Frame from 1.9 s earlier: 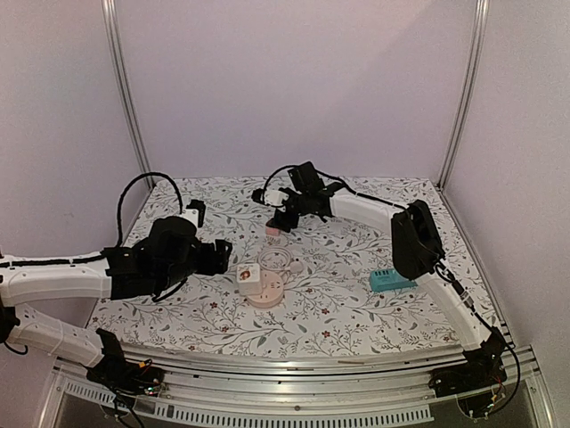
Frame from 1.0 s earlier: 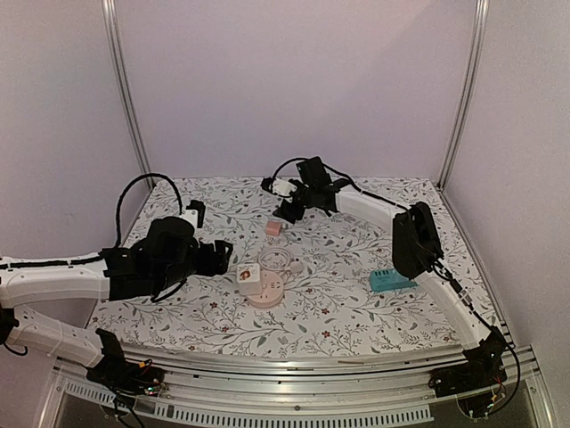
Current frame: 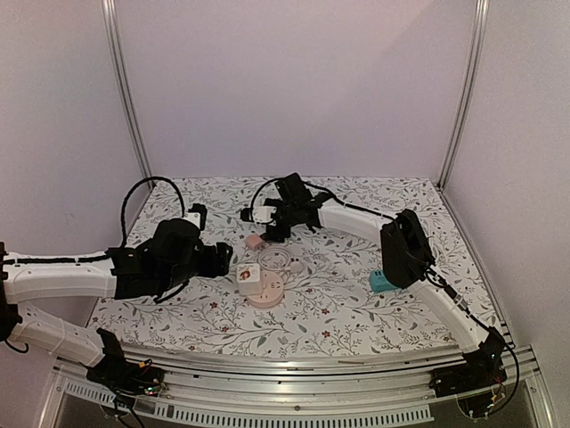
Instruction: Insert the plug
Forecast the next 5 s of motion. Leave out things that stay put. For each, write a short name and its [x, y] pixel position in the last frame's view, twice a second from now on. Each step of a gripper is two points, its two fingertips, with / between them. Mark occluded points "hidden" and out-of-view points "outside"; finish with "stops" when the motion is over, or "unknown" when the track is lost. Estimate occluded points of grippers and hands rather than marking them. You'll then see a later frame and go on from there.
small pink plug adapter: [255, 242] [248, 245] [245, 246] [247, 247] [247, 249] hidden [242, 239] [253, 239] [272, 244] [289, 254] [296, 250]
robot's left gripper: [203, 248]/[231, 250] [193, 250]/[221, 249] [198, 248]/[230, 252] [223, 236]/[248, 243] [230, 244]/[252, 251] [239, 245]/[253, 250] [238, 245]/[250, 248] [246, 230]/[258, 236] [269, 236]/[278, 249] [289, 252]/[295, 268] [291, 259]/[297, 275]
robot's right gripper: [261, 237]/[262, 213] [251, 239]/[251, 220] [262, 231]/[265, 210] [275, 183]/[284, 160] [282, 204]/[291, 181] [285, 205]/[294, 182] [285, 202]/[295, 180] [290, 184]/[310, 169] [302, 227]/[315, 226] [289, 252]/[298, 256] [287, 261]/[292, 263]

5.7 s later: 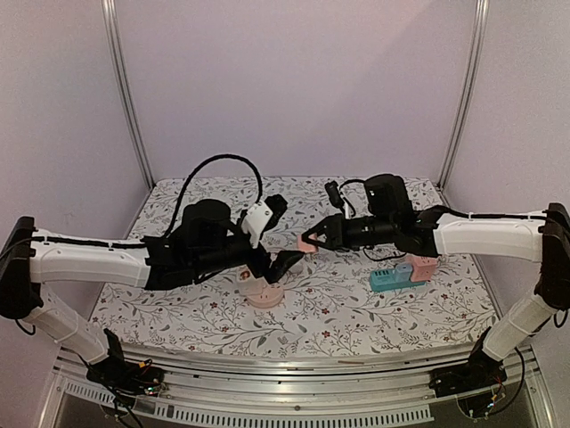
small pink plug adapter: [307, 243] [304, 228] [302, 223] [302, 225] [299, 243] [300, 267] [303, 287] [299, 285] stops
robot's left gripper: [278, 224]/[303, 255] [280, 226]/[309, 243] [288, 222]/[313, 234] [297, 225]/[310, 231] [292, 247]/[302, 260] [296, 265]/[302, 282] [300, 280]/[305, 299] [296, 278]/[302, 297] stops
robot's right gripper: [303, 238]/[309, 240] [299, 225]/[305, 227] [299, 221]/[304, 224] [302, 220]/[308, 223] [305, 239]/[323, 241] [314, 264]/[332, 264] [308, 274]/[327, 271] [297, 283]/[315, 279] [295, 291]/[309, 287] [294, 286]/[307, 282] [294, 283]/[302, 280]

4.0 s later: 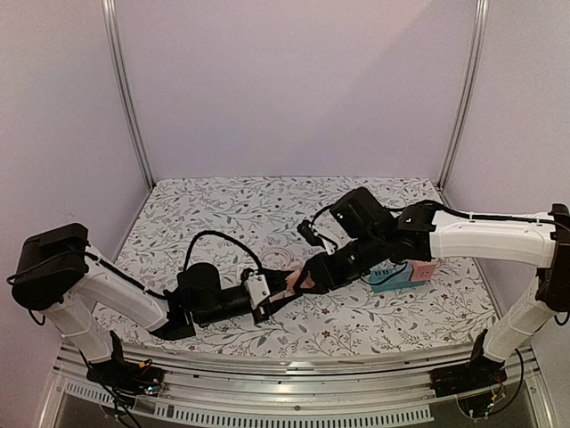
small pink plug adapter: [299, 281] [299, 282] [299, 283] [291, 276] [283, 269] [277, 268] [277, 275] [277, 280] [279, 281] [292, 282] [311, 285]
round pink power socket: [265, 290] [265, 290] [265, 290] [265, 290] [265, 290] [265, 290] [265, 290] [265, 290] [268, 290] [282, 292] [301, 296]
white cube adapter with picture: [248, 279] [248, 279] [248, 279] [248, 279] [248, 279] [248, 279] [248, 279] [249, 279] [252, 279] [267, 282] [288, 289]
robot's left gripper: [295, 275]/[301, 294] [295, 275]/[301, 294] [295, 277]/[301, 295] [278, 255]/[298, 297] [240, 224]/[270, 259] [202, 213]/[236, 226] [191, 211]/[223, 217] [189, 210]/[220, 214] stops
robot's right gripper: [295, 291]/[308, 287] [294, 286]/[307, 282] [294, 283]/[302, 280] [288, 262]/[297, 260] [275, 266]/[284, 264] [272, 262]/[282, 262] [274, 277]/[284, 277] [271, 276]/[281, 276] [275, 276]/[285, 276] [288, 276]/[298, 275] [309, 282]/[319, 278]

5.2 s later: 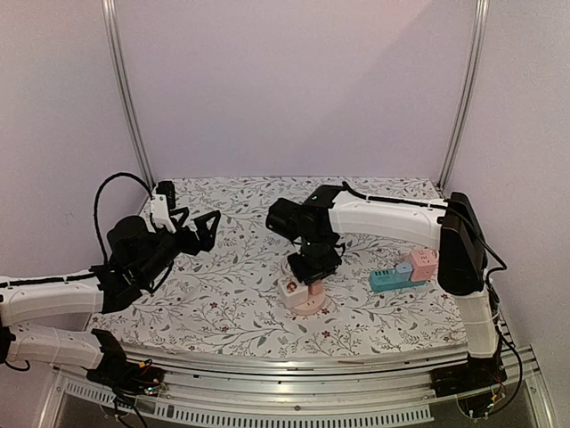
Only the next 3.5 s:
robot's right gripper: [310, 283]/[319, 279] [307, 286]/[316, 282] [308, 287]/[317, 282] [308, 286]/[317, 282] [308, 285]/[323, 279] [304, 262]/[334, 251] [340, 221]/[379, 211] [365, 208]/[405, 198]

